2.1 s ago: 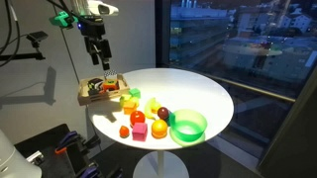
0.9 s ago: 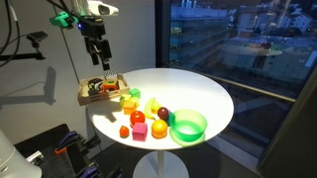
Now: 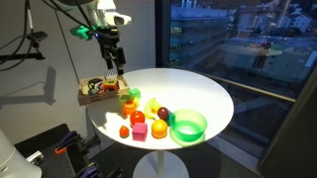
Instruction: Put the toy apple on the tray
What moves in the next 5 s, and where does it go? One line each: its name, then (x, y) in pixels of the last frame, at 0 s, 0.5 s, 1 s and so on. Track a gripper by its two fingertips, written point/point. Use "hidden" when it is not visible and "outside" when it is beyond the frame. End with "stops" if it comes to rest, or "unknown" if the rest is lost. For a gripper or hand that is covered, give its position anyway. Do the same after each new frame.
gripper: (120, 75)/(111, 70) (126, 90)/(118, 82) (129, 105)/(120, 97) (138, 112)/(127, 105) (143, 113)/(130, 107) (143, 114)/(130, 107) (145, 114)/(131, 109) (144, 117)/(130, 111) (143, 119)/(129, 113) (142, 120)/(131, 115) (141, 117)/(130, 111)

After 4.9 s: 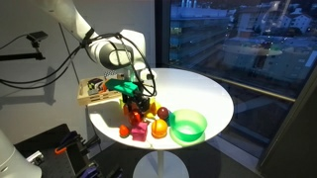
red toy apple: (135, 117) (131, 105) (127, 95) (125, 88) (122, 86) (119, 86) (117, 86) stops
orange patterned soft cube: (110, 86) (110, 86) (110, 86) (110, 86) (110, 86) (108, 86) (106, 86) (104, 87) stops
gripper: (141, 118)/(130, 113) (136, 106)/(126, 101) (131, 96)/(122, 92) (129, 87)/(120, 84) (125, 85)/(117, 82) (123, 85)/(115, 82) (123, 83)/(116, 80) (121, 84)/(113, 82) (120, 85)/(111, 82) (124, 84)/(115, 80) (131, 84)/(122, 80)

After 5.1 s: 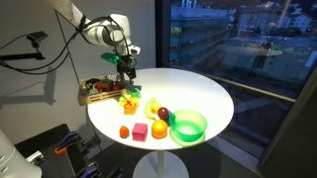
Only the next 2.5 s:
gripper: (131, 84)/(123, 80) (131, 85)/(123, 81) (125, 82)/(118, 78) (120, 76)/(114, 71) (118, 69)/(111, 64) (118, 69)/(110, 64)

